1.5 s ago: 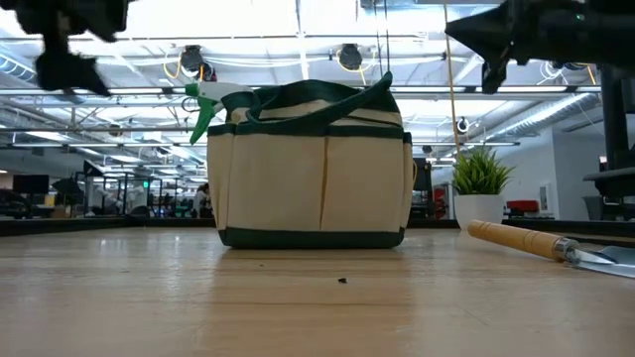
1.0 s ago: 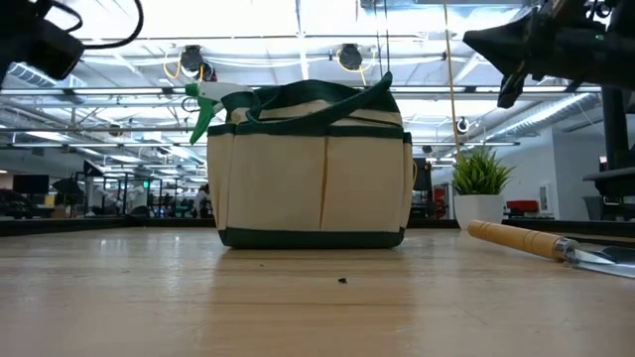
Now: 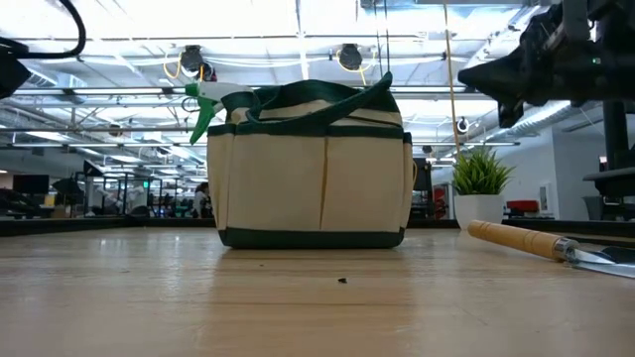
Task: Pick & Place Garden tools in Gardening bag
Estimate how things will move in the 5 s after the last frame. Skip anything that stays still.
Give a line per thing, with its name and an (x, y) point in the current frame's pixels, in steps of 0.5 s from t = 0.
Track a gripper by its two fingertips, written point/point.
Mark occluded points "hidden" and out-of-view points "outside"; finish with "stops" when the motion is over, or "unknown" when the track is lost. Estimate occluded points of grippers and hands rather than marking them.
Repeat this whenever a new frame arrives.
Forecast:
robot's left gripper: outside outside outside outside outside outside outside (41, 11)/outside outside outside outside
robot's right gripper: (459, 79)/(459, 79) (463, 113)/(463, 113) (459, 97)/(459, 97) (468, 91)/(468, 91) stops

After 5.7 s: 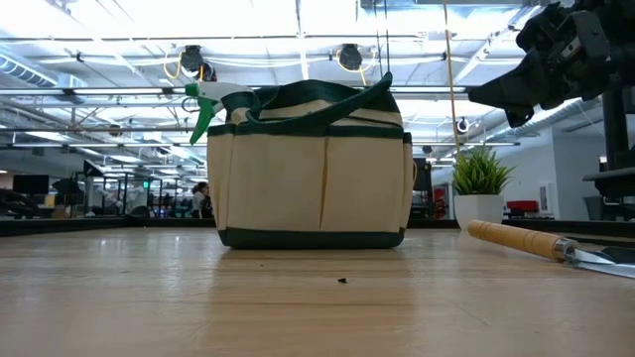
small metal garden tool with pale wooden handle: hidden hidden hidden (373, 23) (374, 48) (375, 74) (376, 103) (376, 117) (375, 121) hidden hidden
robot's left gripper: outside outside outside outside (373, 26)/(381, 18) (376, 40)/(385, 31) (371, 63)/(379, 55) (381, 88)/(395, 75) (367, 55)/(395, 29) outside outside
robot's right gripper: (470, 95)/(470, 95) (470, 96)/(470, 96) (470, 97)/(470, 97) (477, 96)/(477, 96) (480, 105)/(480, 105) (484, 116)/(484, 116) (483, 115)/(483, 115) (483, 115)/(483, 115) (483, 115)/(483, 115) (501, 145)/(501, 145) (553, 137)/(553, 137)

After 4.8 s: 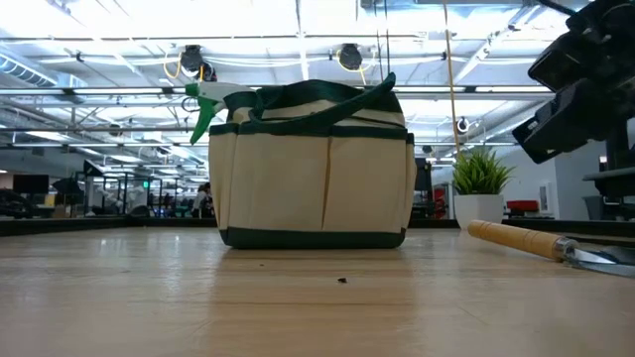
robot's right gripper: (528, 142)/(528, 142) (566, 98)/(566, 98) (583, 89)/(583, 89) (559, 93)/(558, 95) (544, 98)/(538, 121) (513, 114)/(516, 134) (498, 127)/(509, 146) (502, 169)/(519, 184) (493, 166)/(511, 182) (491, 167)/(510, 183) (487, 208)/(507, 221)

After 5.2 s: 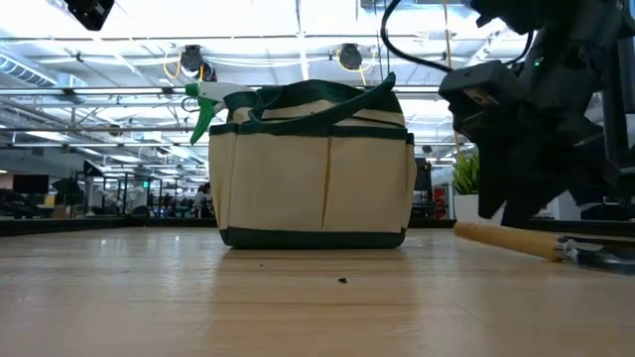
steel trowel with wooden handle: (555, 247) (555, 247) (554, 247) (550, 248) (547, 246) (549, 246) (550, 246) (554, 218) (559, 182) (550, 131) (522, 56)
robot's right gripper: (486, 215)/(505, 227) (480, 213)/(498, 224) (476, 206)/(494, 219) (475, 248)/(493, 259) (510, 278)/(522, 281) (521, 282)/(532, 284) (520, 279)/(530, 281) (524, 240)/(533, 242) (516, 202)/(525, 206) (473, 131)/(479, 138) (442, 58)/(444, 69)

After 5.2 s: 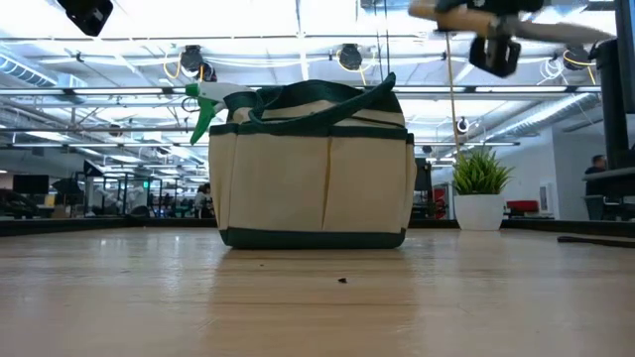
steel trowel with wooden handle: (511, 26) hidden hidden hidden hidden hidden (356, 12) (338, 28) (330, 62) (330, 85) (333, 107)
robot's left gripper: outside outside outside outside outside outside outside outside (108, 0)/outside outside outside
robot's right gripper: (437, 16)/(437, 29) outside outside outside outside outside outside outside/(338, 2) (308, 34)/(311, 41) (314, 65)/(317, 72) (314, 90)/(317, 96)

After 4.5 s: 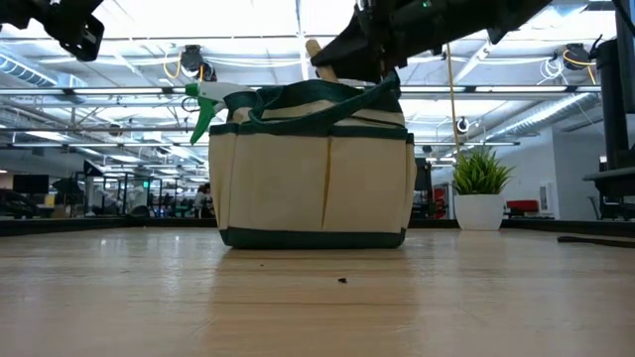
steel trowel with wooden handle: (330, 85) (333, 107) hidden hidden hidden hidden hidden hidden hidden hidden hidden
robot's right gripper: (314, 65)/(317, 72) (314, 90)/(317, 96) (311, 98)/(315, 107) (308, 74)/(315, 93) (347, 35)/(348, 54) (449, 54)/(447, 63) (560, 64)/(560, 64) outside outside outside outside

